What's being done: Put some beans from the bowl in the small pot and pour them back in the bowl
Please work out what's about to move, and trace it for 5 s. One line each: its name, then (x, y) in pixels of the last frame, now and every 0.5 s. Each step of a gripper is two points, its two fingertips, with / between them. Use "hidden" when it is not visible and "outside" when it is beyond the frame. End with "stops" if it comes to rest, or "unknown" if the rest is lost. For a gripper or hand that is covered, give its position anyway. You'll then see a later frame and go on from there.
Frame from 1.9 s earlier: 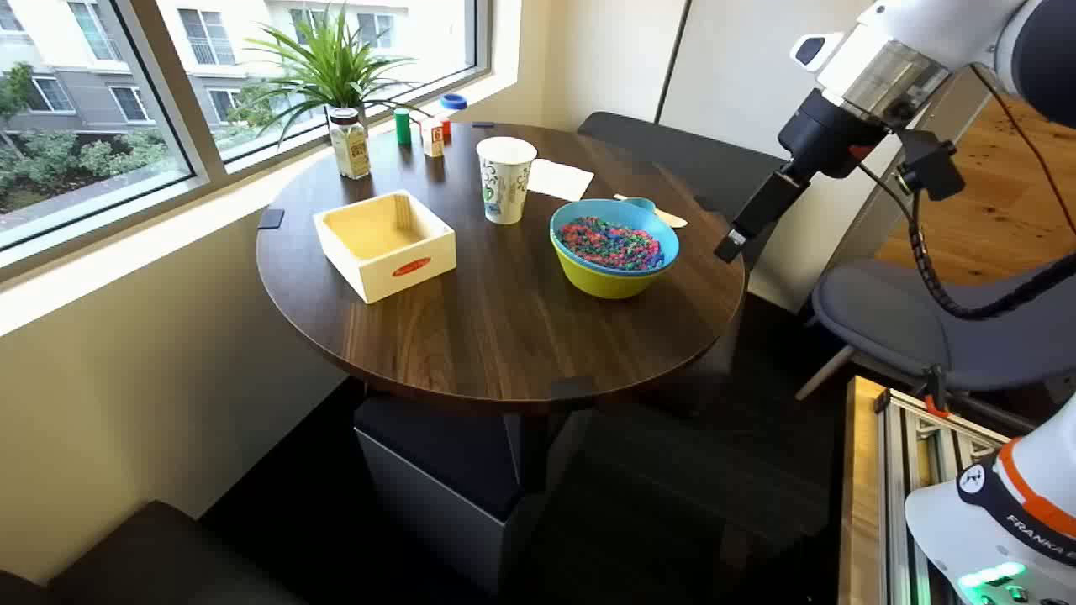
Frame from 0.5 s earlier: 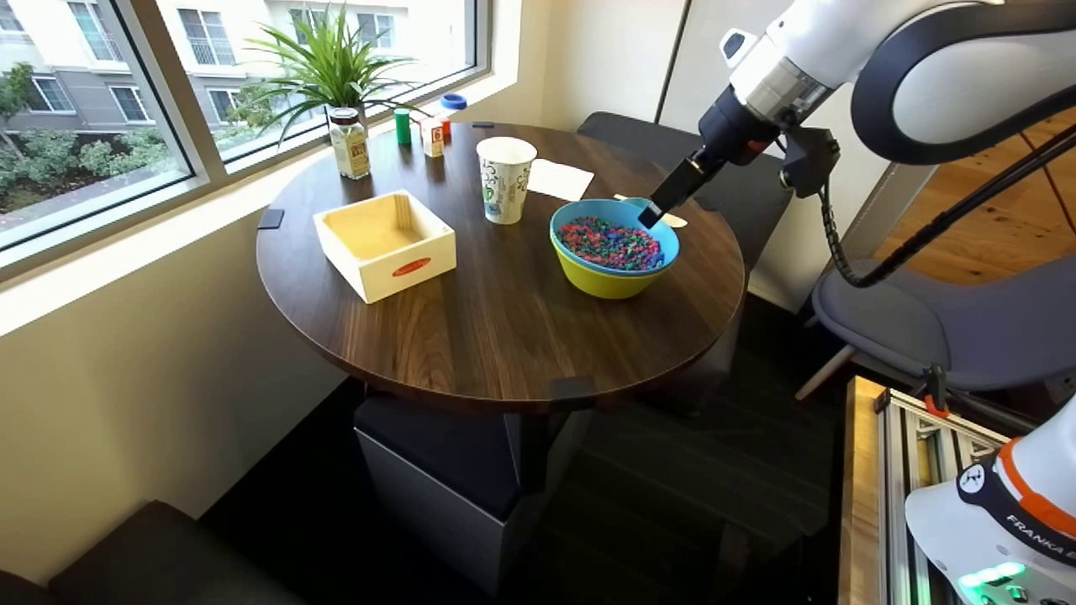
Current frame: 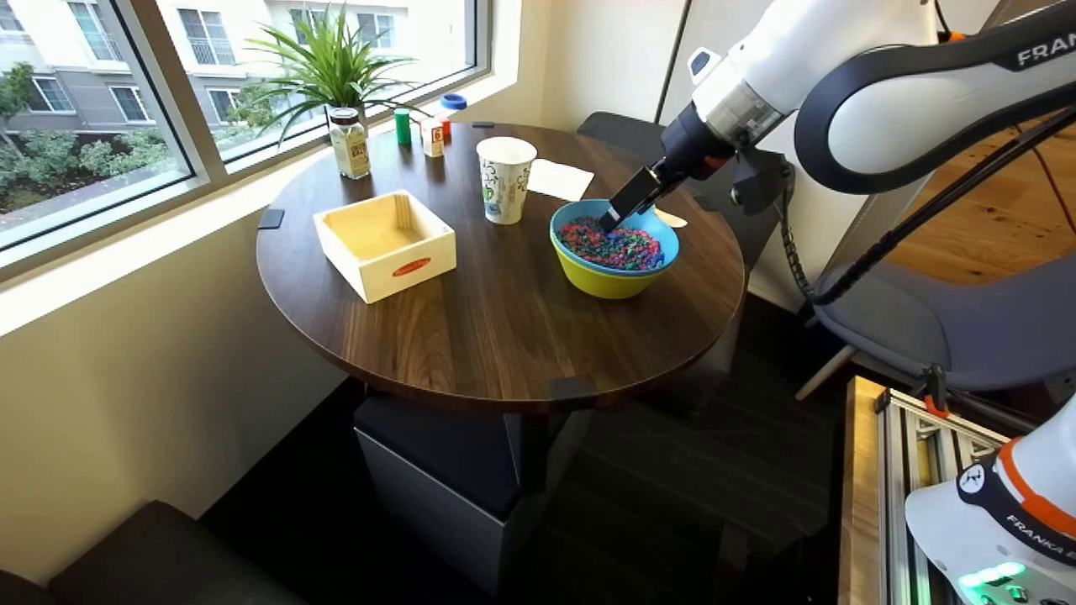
gripper: (634, 210)/(605, 227) (617, 230)/(591, 245) (603, 244)/(594, 249) (600, 240)/(597, 242) (609, 191)/(606, 192) (641, 173)/(638, 173) (649, 186)/(645, 187) (648, 202)/(645, 203) (646, 203)/(642, 204) (654, 195)/(631, 198) (654, 169)/(617, 173)

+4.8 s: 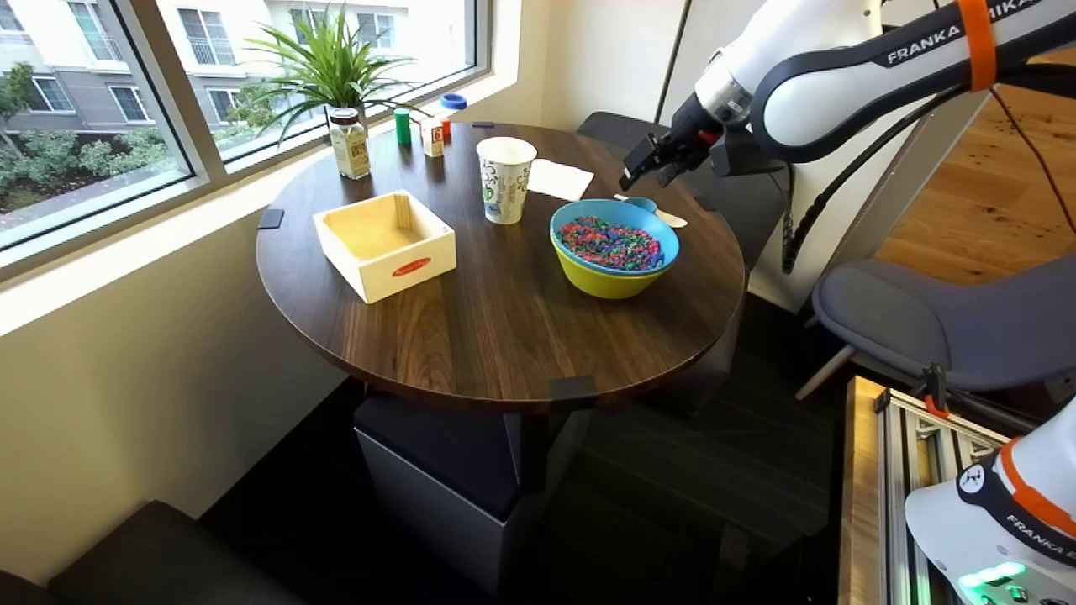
gripper: (658, 183)/(624, 187) (646, 150)/(610, 154) (637, 188)/(603, 198) (632, 215)/(601, 229) (621, 235)/(601, 246) (609, 241)/(605, 243) (605, 216)/(600, 218) (620, 162)/(616, 164) (644, 167)/(639, 168) (643, 194)/(639, 195) (644, 202)/(640, 203)

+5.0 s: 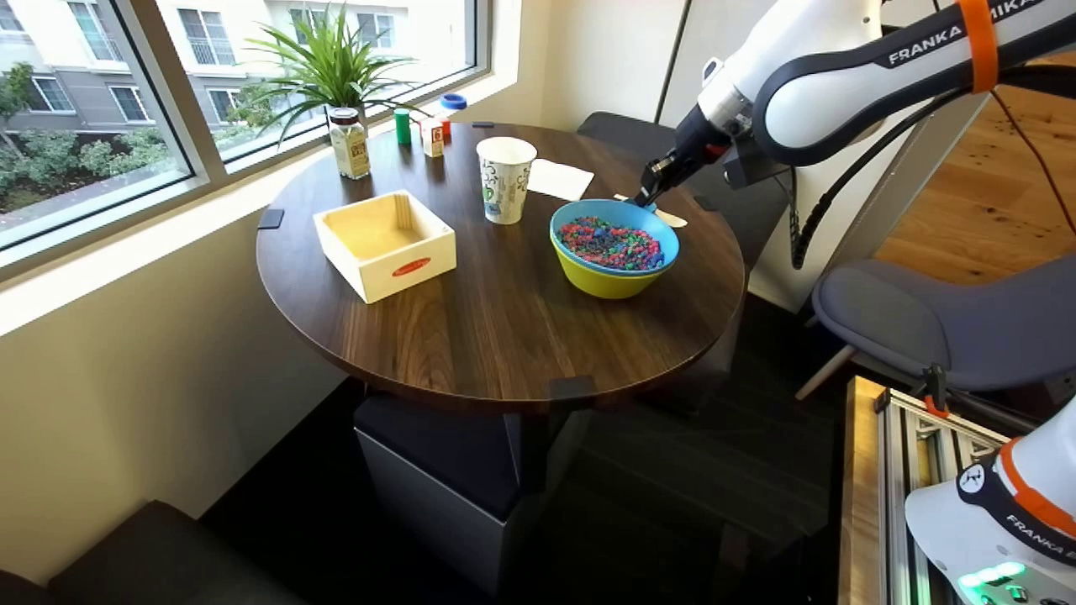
gripper: (644, 202)/(640, 203) (646, 203)/(641, 204) (651, 199)/(637, 205) (658, 181)/(629, 192) (648, 178)/(620, 193) (641, 178)/(614, 194) (631, 185)/(607, 203) (616, 195)/(599, 213) (603, 208)/(597, 216) (601, 208)/(596, 214) (597, 194)/(592, 200)

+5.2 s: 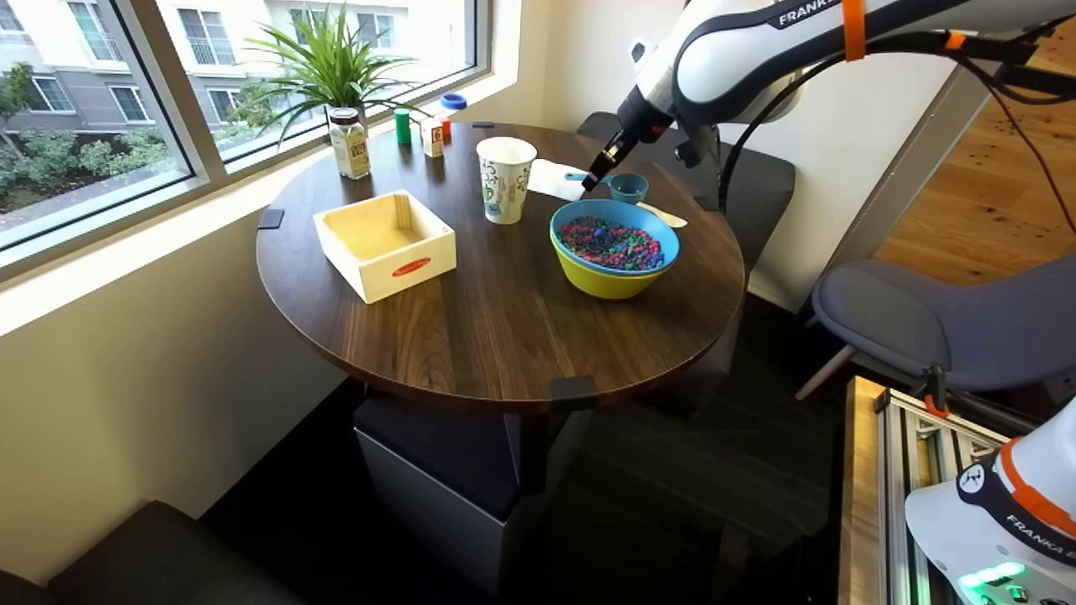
small teal pot with handle: (617, 185) (604, 159) (583, 150) (587, 162) (594, 160) (594, 157) (590, 159) (598, 153) (604, 168) stops
gripper: (593, 182)/(587, 188) (578, 153)/(572, 159) (552, 139)/(546, 147) (553, 152)/(549, 163) (561, 147)/(559, 161) (566, 141)/(565, 156) (558, 146)/(558, 163) (561, 142)/(562, 160) (575, 157)/(576, 176) (574, 176)/(575, 196) (574, 173)/(576, 193)

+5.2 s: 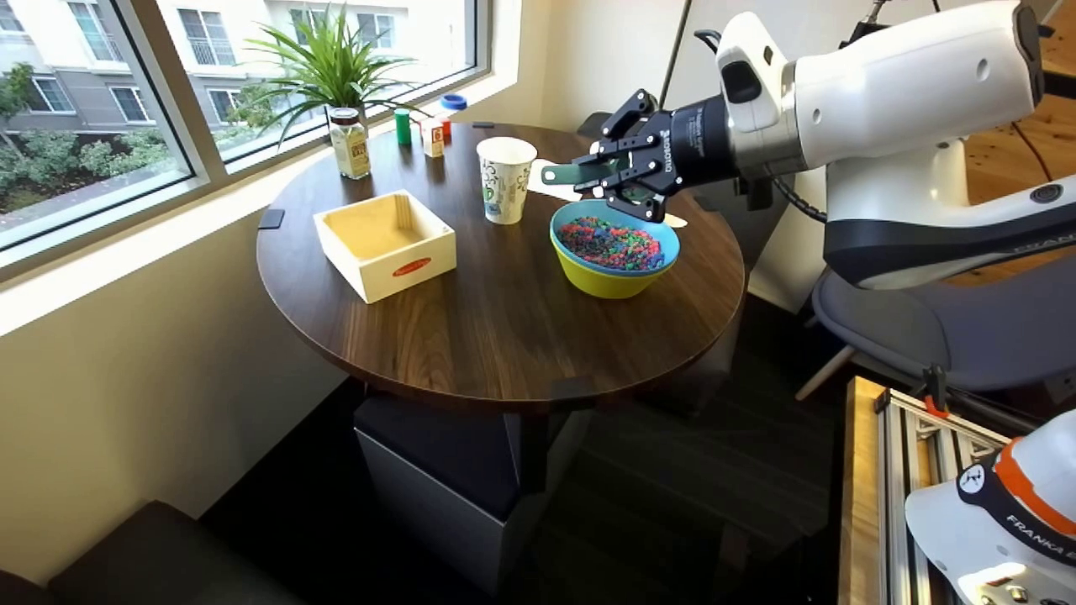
small teal pot with handle: (609, 173) (612, 162) (615, 150) (617, 140) (615, 135) (614, 130) (618, 115) (623, 99) (626, 88) (628, 82) (631, 79)
gripper: (575, 169)/(576, 190) (581, 154)/(583, 176) (585, 140)/(587, 163) (583, 135)/(585, 158) (579, 129)/(581, 151) (576, 128)/(579, 150) (579, 115)/(581, 135) (585, 98)/(585, 120) (586, 90)/(586, 112) (588, 85)/(587, 106) (590, 82)/(589, 103)

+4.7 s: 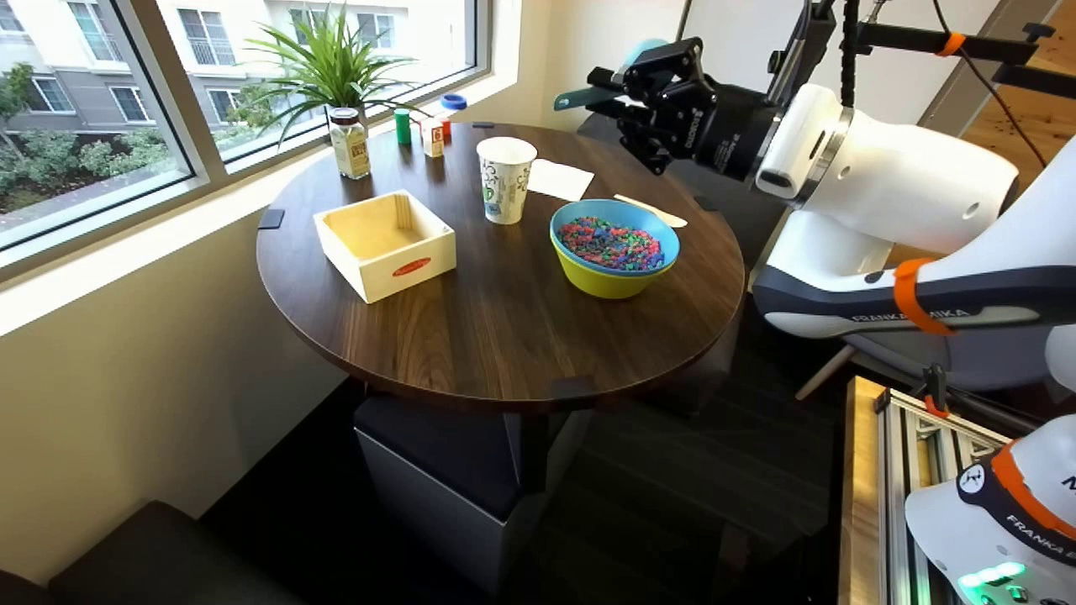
small teal pot with handle: (629, 79) (634, 79) (636, 88) (640, 101) (647, 118) (649, 124) (650, 137) (642, 154) (641, 173) (639, 191) (637, 204)
gripper: (589, 82)/(588, 103) (594, 78)/(593, 99) (601, 74)/(598, 96) (609, 85)/(604, 105) (617, 103)/(611, 120) (618, 108)/(613, 124) (623, 121)/(617, 134) (616, 141)/(610, 151) (619, 168)/(613, 176) (614, 185)/(608, 191) (614, 196)/(607, 202)

